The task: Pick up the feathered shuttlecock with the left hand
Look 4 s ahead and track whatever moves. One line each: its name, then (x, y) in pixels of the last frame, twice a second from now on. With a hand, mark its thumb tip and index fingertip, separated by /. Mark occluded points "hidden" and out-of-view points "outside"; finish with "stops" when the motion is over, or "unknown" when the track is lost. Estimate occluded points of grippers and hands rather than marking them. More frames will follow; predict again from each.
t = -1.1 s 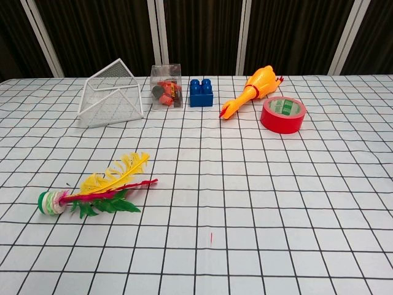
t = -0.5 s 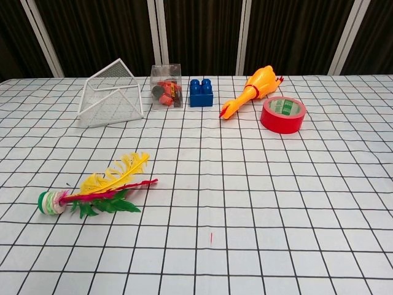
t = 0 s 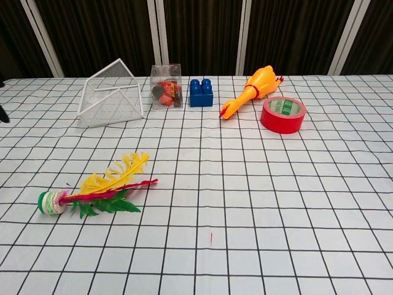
colorful feathered shuttlecock: (98, 191) (98, 191) (98, 191) (98, 191) (99, 191) (106, 179) (117, 156) (112, 136) (108, 130)
left robot hand: (0, 151)/(8, 121) (101, 180)/(114, 152) (131, 163)/(134, 154) (127, 164)/(131, 153) (138, 174)/(142, 162) (141, 167)/(142, 157) (128, 142)/(131, 136) (99, 108)/(102, 106) (85, 100)/(89, 98)

